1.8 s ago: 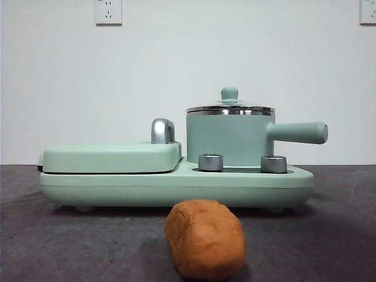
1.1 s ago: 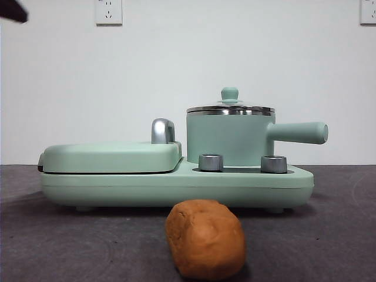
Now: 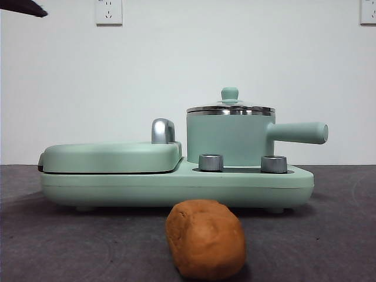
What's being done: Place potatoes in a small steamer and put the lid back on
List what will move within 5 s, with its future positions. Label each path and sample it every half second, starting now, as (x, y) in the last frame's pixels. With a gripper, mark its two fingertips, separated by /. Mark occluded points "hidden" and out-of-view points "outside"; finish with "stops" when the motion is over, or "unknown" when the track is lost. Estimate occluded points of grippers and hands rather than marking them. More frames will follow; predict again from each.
glass lid with green knob: (230, 103) (230, 103) (230, 103) (230, 103) (230, 103) (230, 103) (230, 99) (218, 75) (179, 35) (140, 21) (129, 18)
left gripper: (43, 16)/(48, 14) (100, 1)/(122, 0) (168, 24)/(200, 2) (199, 76)/(237, 61) (215, 97)/(250, 89) (220, 99)/(244, 94) (223, 95)/(239, 93) (210, 67)/(227, 65) (172, 25)/(189, 22) (134, 10)/(150, 7) (123, 6)/(139, 3)
right gripper: outside outside outside outside outside outside outside outside outside (251, 46)/(313, 96) (168, 159)/(246, 181)

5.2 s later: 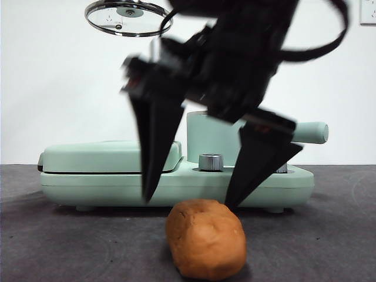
orange-brown potato: (206, 240) (206, 239) (200, 190) (187, 83) (236, 68) (231, 104) hidden hidden hidden hidden hidden
glass lid with green knob: (129, 18) (129, 18) (128, 18) (124, 18) (117, 19) (117, 19) (116, 20) (116, 21) (120, 20) (142, 17) (178, 22)
left gripper: (123, 6)/(139, 3) (123, 6)/(139, 3) (122, 6)/(138, 3) (119, 6)/(135, 4) (112, 8)/(128, 5) (112, 8)/(128, 5) (111, 9)/(128, 6) (110, 9)/(128, 6) (115, 8)/(132, 5) (130, 4)/(146, 1) outside
right gripper: (146, 202)/(228, 211) (163, 259)/(238, 249) (175, 211)/(227, 194) (169, 96)/(210, 86) (222, 77)/(254, 72) (219, 113)/(246, 108) (223, 127)/(248, 125) (217, 126)/(251, 127) (221, 83)/(261, 92) (251, 13)/(295, 27) outside

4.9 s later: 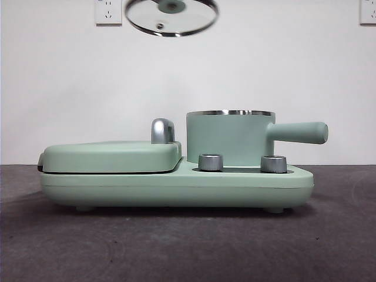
glass lid with green knob: (172, 13) (203, 55) (225, 88) (231, 95) (231, 101) stops
left gripper: outside outside (219, 79)/(236, 77) (224, 88)/(241, 85) (224, 99)/(241, 97) (222, 100)/(240, 97) (206, 75)/(238, 66) outside outside outside outside

